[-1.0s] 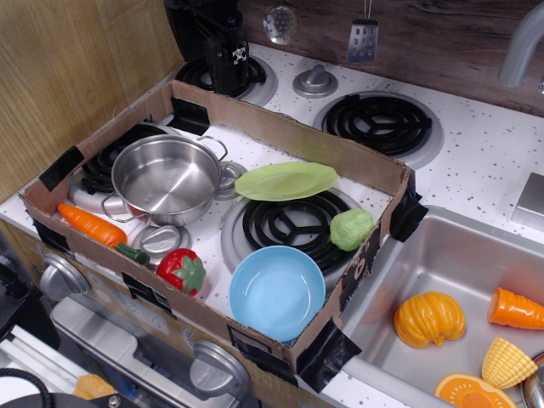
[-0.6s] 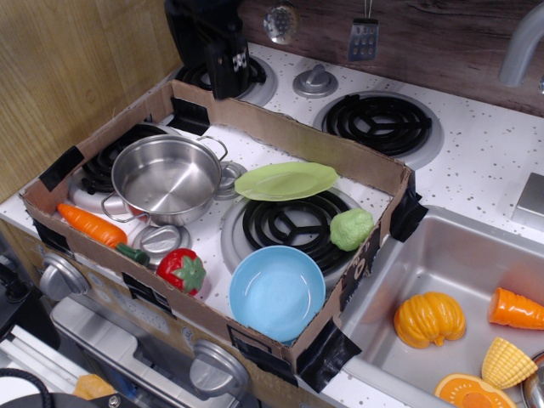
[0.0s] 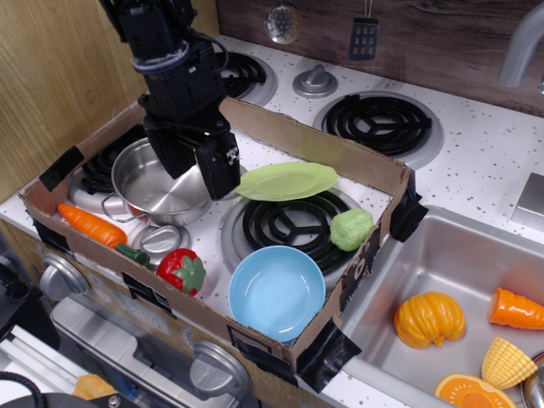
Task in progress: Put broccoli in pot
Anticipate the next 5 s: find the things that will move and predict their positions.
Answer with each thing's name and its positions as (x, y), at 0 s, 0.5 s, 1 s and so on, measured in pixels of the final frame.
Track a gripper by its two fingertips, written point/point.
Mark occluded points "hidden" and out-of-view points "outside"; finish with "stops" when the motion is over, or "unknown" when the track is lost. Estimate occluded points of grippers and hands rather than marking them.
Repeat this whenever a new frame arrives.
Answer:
green toy broccoli: (352, 229) (352, 229) (352, 229) (352, 229) (352, 229) (352, 229) (352, 229) (353, 226) (353, 224) (295, 194) (205, 159)
black robot gripper: (176, 177)/(218, 199) (202, 209)/(251, 226) (246, 196)/(304, 215) (269, 213)/(329, 230) (292, 229)/(354, 245) (308, 231)/(368, 248) (324, 232)/(375, 246) (330, 233)/(373, 245) (332, 235)/(372, 245) (271, 206)/(316, 217) (179, 169)/(225, 184)

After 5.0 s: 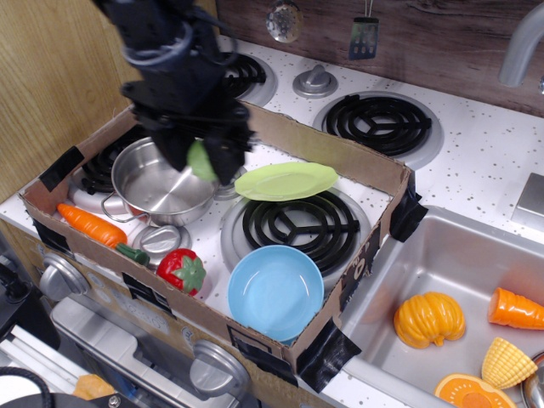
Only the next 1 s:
green toy broccoli: (205, 159) (177, 129) (194, 139)
black robot gripper: (179, 169)/(225, 184) (157, 138)/(194, 156) (172, 143)/(209, 167)

